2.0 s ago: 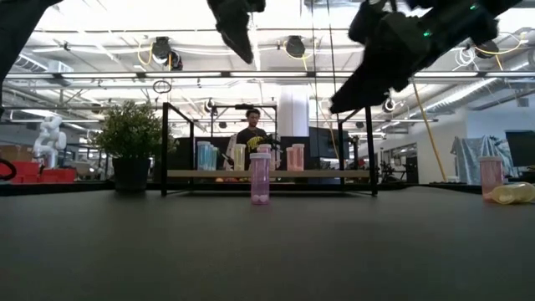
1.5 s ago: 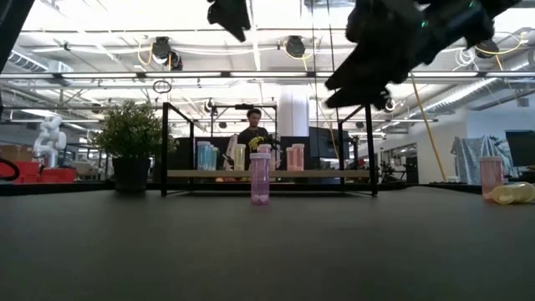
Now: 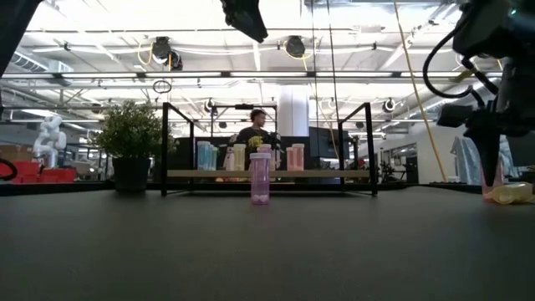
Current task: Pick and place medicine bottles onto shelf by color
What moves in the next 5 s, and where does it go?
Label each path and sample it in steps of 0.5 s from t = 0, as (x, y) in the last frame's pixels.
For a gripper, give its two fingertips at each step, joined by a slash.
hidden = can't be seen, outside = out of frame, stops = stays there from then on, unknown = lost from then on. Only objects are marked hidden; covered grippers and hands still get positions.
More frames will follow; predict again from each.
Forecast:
yellow medicine bottle: (512, 194) (520, 194) (524, 193) (502, 136) (359, 40) (348, 31) (336, 61) (335, 62) (334, 64) (334, 65) (302, 85)
salmon pink medicine bottle: (492, 179) (495, 179) (490, 180) (481, 180) stops
left gripper: (260, 43)/(267, 35) (262, 42)/(271, 36) (263, 42)/(272, 36) (271, 36)/(279, 25) (299, 21)/(305, 17) (333, 1)/(339, 0) (331, 38)/(336, 23) (330, 46)/(337, 34) (330, 54)/(338, 44) (329, 59)/(338, 49) (299, 78)/(307, 71)
right gripper: (489, 186)/(497, 178) (505, 198)/(511, 190) (512, 200)/(517, 192) (518, 138)/(522, 132) (354, 45)/(356, 42) (342, 39)/(344, 36) (331, 71)/(333, 67) (330, 72)/(332, 68) (329, 72)/(331, 68) (329, 74)/(330, 69) (336, 91)/(332, 78)

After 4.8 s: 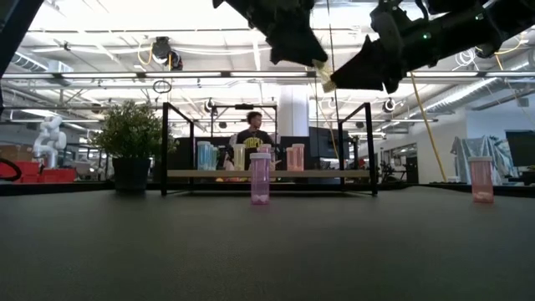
yellow medicine bottle: (324, 74) (271, 101) (242, 140) (240, 148) (238, 156) stops
left gripper: (318, 67)/(327, 59) (272, 94)/(277, 90) (243, 132)/(248, 129) (241, 140)/(246, 137) (238, 148)/(244, 144) (234, 151)/(247, 145) (248, 149)/(259, 143) (261, 146)/(270, 141) (270, 147)/(277, 142) (261, 158)/(268, 153) (259, 163)/(266, 158)
right gripper: (335, 87)/(330, 77) (338, 98)/(334, 80) (344, 110)/(339, 94) (344, 111)/(340, 96) (345, 112)/(341, 97) (345, 113)/(342, 97) (345, 115)/(346, 97) (344, 118)/(351, 97) (345, 122)/(356, 99) (351, 127)/(362, 105) (352, 127)/(363, 105)

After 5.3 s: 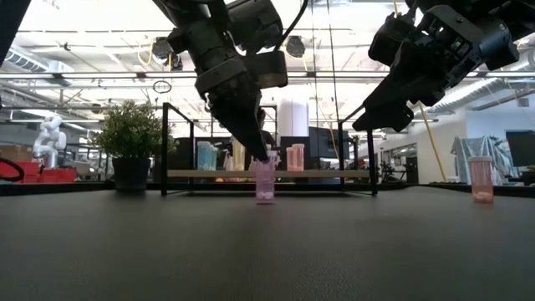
purple medicine bottle: (266, 177) (287, 128) (262, 147) (265, 152) stops
left gripper: (264, 162)/(269, 159) (285, 117)/(290, 113) (259, 136)/(264, 133) (264, 142)/(269, 138) (264, 146)/(272, 142) (261, 142)/(271, 138) (261, 115)/(270, 110) (278, 74)/(287, 65) (287, 62)/(298, 50) (298, 66)/(308, 53) (303, 80)/(311, 69)
right gripper: (352, 127)/(363, 105) (352, 128)/(363, 105) (355, 138)/(363, 116) (352, 139)/(357, 118) (352, 140)/(357, 118) (351, 140)/(355, 119) (348, 129)/(350, 105) (358, 79)/(360, 57) (410, 73)/(414, 52) (460, 112)/(461, 91) (485, 142)/(480, 126)

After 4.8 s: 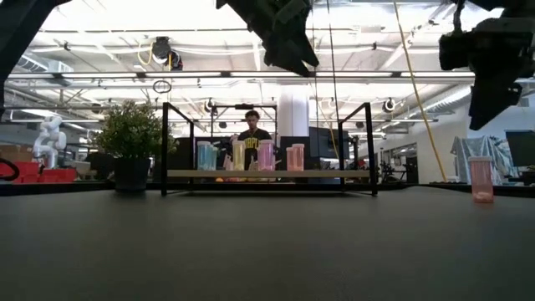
salmon pink medicine bottle: (481, 180) (481, 180) (478, 180) (475, 179) (456, 156) (405, 111) (380, 89) (380, 89) (380, 89) (380, 89) (369, 78)
left gripper: (309, 76)/(318, 64) (294, 85)/(301, 76) (287, 89)/(293, 84) (297, 81)/(302, 74) (318, 66)/(320, 56) (383, 54)/(388, 38) (393, 69)/(402, 50) (380, 87)/(392, 74) (385, 81)/(395, 69) (385, 80)/(395, 69) (371, 71)/(381, 59)
right gripper: (472, 130)/(470, 114) (503, 161)/(495, 145) (478, 196)/(474, 190) (469, 198)/(466, 192) (446, 176)/(445, 171) (395, 132)/(393, 129) (368, 108)/(367, 104) (366, 107)/(365, 103) (367, 107)/(366, 103) (367, 107)/(366, 103) (369, 101)/(364, 95)

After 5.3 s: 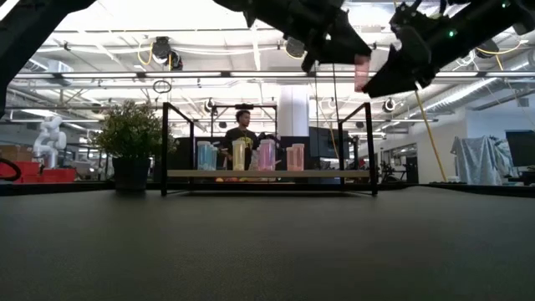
salmon pink medicine bottle: (362, 71) (357, 28) (362, 22) (364, 45) (364, 56) (363, 55) (359, 60) (339, 84) (302, 141) (299, 154) (300, 156)
left gripper: (361, 64)/(371, 53) (351, 23)/(361, 9) (353, 18)/(364, 3) (352, 36)/(361, 20) (353, 51)/(362, 33) (354, 55)/(364, 38) (348, 57)/(359, 43) (330, 77)/(340, 69) (298, 132)/(307, 129) (296, 143)/(305, 142) (293, 145)/(305, 145)
right gripper: (370, 97)/(362, 89) (367, 42)/(360, 31) (368, 36)/(359, 26) (371, 58)/(366, 51) (371, 67)/(368, 61) (371, 66)/(368, 60) (374, 72)/(370, 66) (384, 92)/(379, 86) (390, 100)/(384, 92) stops

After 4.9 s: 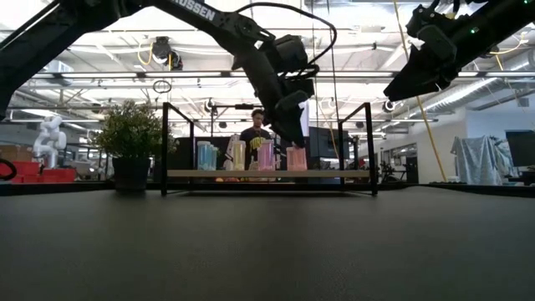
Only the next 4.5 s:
left gripper: (295, 145)/(304, 145) (284, 120)/(295, 118) (271, 79)/(278, 71) (225, 45)/(229, 40) (173, 68)/(176, 63) (151, 82)/(154, 78) (141, 85)/(144, 80) (132, 100)/(135, 95) (116, 73)/(119, 69) (115, 54)/(116, 49)
right gripper: (390, 100)/(384, 92) (379, 81)/(376, 69) (361, 50)/(363, 30) (384, 9)/(384, 4) (416, 10)/(417, 6) (426, 12)/(427, 8) (412, 48)/(413, 44) (410, 43)/(411, 38) (408, 65)/(410, 61) (408, 62)/(410, 58)

